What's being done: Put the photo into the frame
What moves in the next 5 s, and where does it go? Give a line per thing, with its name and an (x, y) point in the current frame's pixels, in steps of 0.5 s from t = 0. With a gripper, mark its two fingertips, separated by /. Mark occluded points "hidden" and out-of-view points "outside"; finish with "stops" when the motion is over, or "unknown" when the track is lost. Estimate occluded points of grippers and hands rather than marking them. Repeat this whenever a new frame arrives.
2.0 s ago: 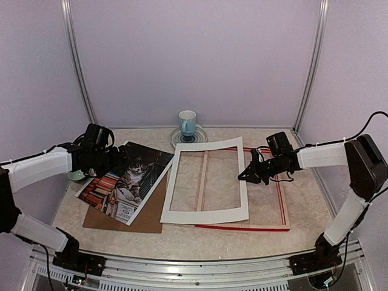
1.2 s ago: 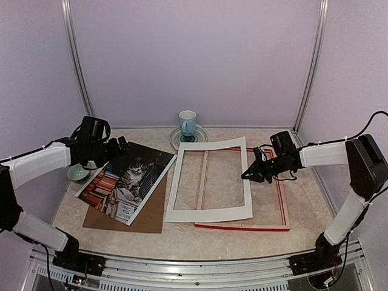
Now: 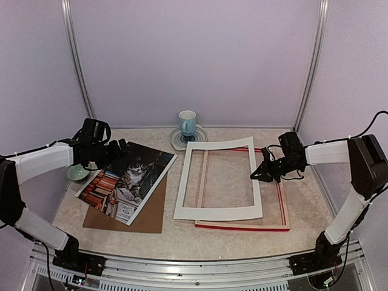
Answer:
white mat board: (219, 179) (222, 180) (225, 181) (228, 182) (232, 183) (235, 183) (238, 183) (240, 183) (241, 183) stops
robot's right gripper: (252, 177)/(252, 177) (254, 179)/(254, 179) (257, 181)/(257, 181) (261, 182)/(261, 182) (265, 183)/(265, 183) (267, 185)/(267, 185) (270, 187)/(271, 187) (273, 184)/(273, 184) (274, 183)/(274, 183) stops

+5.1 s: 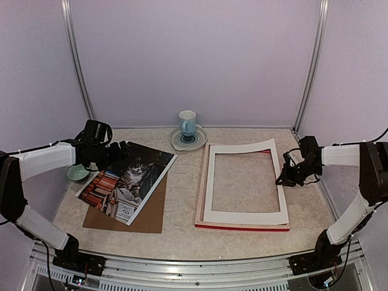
robot's left gripper: (111, 162)/(130, 154) (111, 162)/(130, 154) (111, 162)/(130, 154) (112, 163)/(131, 154) (111, 163)/(130, 154) (111, 162)/(130, 154) (111, 163)/(130, 154) (111, 162)/(130, 154) (113, 166)/(134, 160) (115, 173)/(136, 167) (125, 188)/(146, 181)
robot's right gripper: (277, 183)/(277, 183) (275, 182)/(277, 183) (273, 182)/(277, 184) (271, 181)/(276, 183) (273, 182)/(279, 184) (274, 181)/(283, 184) (275, 171)/(294, 175) (284, 153)/(304, 157) (288, 144)/(306, 147) (280, 145)/(295, 147) (247, 150)/(260, 147)

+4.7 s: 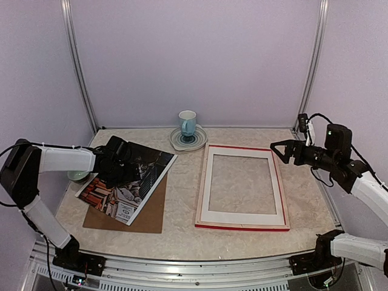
robot's left gripper: (118, 183)/(139, 177) (130, 190)/(151, 184) (143, 191)/(163, 185) (138, 183)/(158, 175) (125, 184)/(145, 175) (109, 173)/(128, 162) (98, 153)/(117, 142) (98, 155)/(117, 149) (95, 162)/(113, 157) (102, 166)/(120, 159) (102, 166)/(120, 158)
robot's right gripper: (271, 146)/(285, 146) (222, 152)/(236, 150) (195, 148)/(210, 150) (181, 150)/(194, 155) (170, 149)/(183, 157) (167, 151)/(179, 161) (164, 152)/(175, 163) (163, 151)/(174, 163) (163, 154)/(175, 166) stops

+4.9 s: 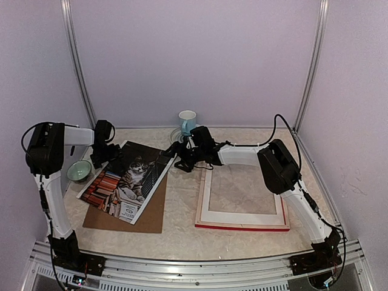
cat photo print: (129, 179) (130, 180) (132, 181) (133, 182) stops
robot's left gripper: (102, 166)/(120, 158) (103, 167)/(120, 159) (105, 168)/(123, 159) (106, 168)/(123, 159) (104, 166)/(122, 157) (109, 160)/(128, 153) (109, 158)/(128, 151) (118, 155)/(139, 151) (131, 159)/(156, 163) (142, 172)/(165, 181) (145, 176)/(164, 184)
robot's right gripper: (164, 155)/(175, 166) (164, 154)/(174, 166) (164, 153)/(174, 165) (168, 162)/(173, 168) (171, 168)/(171, 168) (171, 168)/(172, 169) (173, 164)/(174, 166) (172, 163)/(172, 163) (170, 157)/(170, 157) stops

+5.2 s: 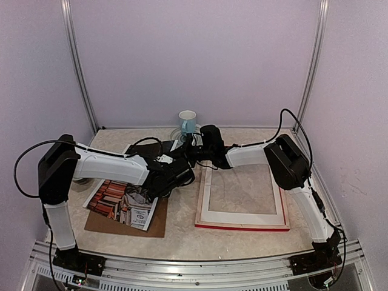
cat photo print: (135, 183) (135, 182) (135, 182) (140, 173) (153, 158) (170, 145) (187, 135) (199, 149) (199, 184) (200, 190) (204, 191)
robot's left gripper: (146, 177)/(163, 184) (152, 180)/(158, 183) (155, 181)/(155, 181) (155, 166)/(155, 166) (163, 142)/(163, 142) (174, 129)/(174, 129) (185, 109)/(185, 109) (188, 112)/(188, 112) (176, 165)/(176, 165) (173, 172)/(173, 172) (177, 175)/(177, 175)
robot's right gripper: (170, 155)/(170, 155) (170, 156)/(170, 156) (168, 152)/(171, 158) (175, 142)/(184, 158) (199, 127)/(210, 141) (231, 135)/(245, 147) (249, 139)/(263, 151) (254, 139)/(268, 152) (255, 140)/(269, 153) (253, 143)/(267, 153) (253, 150)/(268, 157)

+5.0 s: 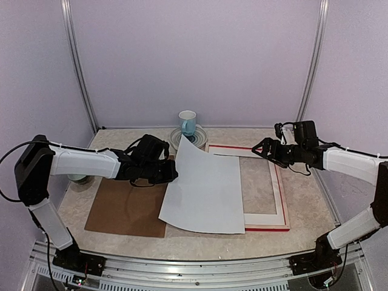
cat photo print: (204, 191) (206, 189) (206, 186) (206, 184) (205, 178) (207, 178) (210, 181) (211, 181) (212, 181) (214, 181) (217, 182)
robot's left gripper: (177, 175)/(177, 175) (178, 176)/(178, 176) (181, 171)/(181, 171) (182, 171)/(182, 171) (183, 165)/(183, 165) (184, 166)/(184, 166) (183, 164)/(185, 164) (182, 166)/(185, 166) (182, 166)/(185, 166) (186, 164)/(189, 164) (187, 165)/(192, 165)
robot's right gripper: (253, 150)/(268, 157) (253, 153)/(268, 161) (253, 153)/(268, 161) (253, 154)/(268, 162) (253, 154)/(268, 162) (253, 154)/(268, 162) (254, 155)/(269, 163) (262, 168)/(273, 179) (269, 162)/(282, 173) (272, 167)/(287, 177) (271, 170)/(286, 180)

